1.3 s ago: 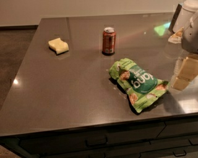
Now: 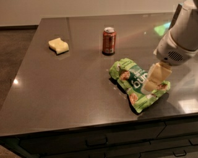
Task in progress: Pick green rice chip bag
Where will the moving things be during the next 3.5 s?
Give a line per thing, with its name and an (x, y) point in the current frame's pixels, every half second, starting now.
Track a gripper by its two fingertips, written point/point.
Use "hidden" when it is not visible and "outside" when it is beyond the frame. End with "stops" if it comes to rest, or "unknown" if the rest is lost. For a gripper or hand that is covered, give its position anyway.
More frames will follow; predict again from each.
green rice chip bag: (139, 84) (139, 84) (139, 84) (138, 83) (136, 80) (130, 69) (125, 60) (120, 55)
robot gripper: (145, 92)/(154, 53) (136, 97)/(149, 61) (130, 95)/(143, 70) (130, 89)/(137, 77) (130, 82)/(134, 74) (126, 71)/(131, 63) (122, 62)/(127, 54) (119, 57)/(123, 49)

